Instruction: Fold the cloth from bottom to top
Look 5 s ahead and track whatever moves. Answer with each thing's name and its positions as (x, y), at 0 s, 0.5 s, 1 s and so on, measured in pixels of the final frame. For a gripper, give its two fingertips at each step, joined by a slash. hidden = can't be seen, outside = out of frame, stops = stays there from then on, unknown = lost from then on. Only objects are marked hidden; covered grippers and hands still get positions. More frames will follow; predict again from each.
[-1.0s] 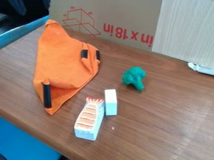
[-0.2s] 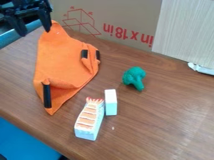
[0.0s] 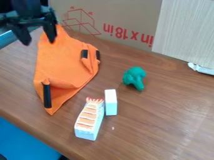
orange cloth: (63, 66) (63, 66) (63, 66) (63, 66) (63, 66) (63, 65) (64, 61) (60, 57) (51, 50) (49, 46) (47, 43)
black robot gripper: (27, 45)/(52, 43) (27, 62)/(54, 62) (28, 83)/(56, 83) (31, 102)/(59, 103) (33, 103)/(55, 104) (36, 100)/(48, 101) (36, 86)/(43, 86) (32, 52)/(40, 50) (28, 29)/(35, 25) (29, 23)/(36, 20) (31, 20)/(37, 17)

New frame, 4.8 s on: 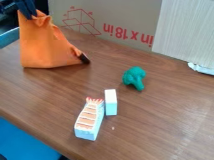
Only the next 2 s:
black robot gripper: (30, 19)/(36, 16) (33, 20)/(38, 18) (35, 21)/(41, 19) (35, 25)/(48, 20) (34, 15)/(53, 7)

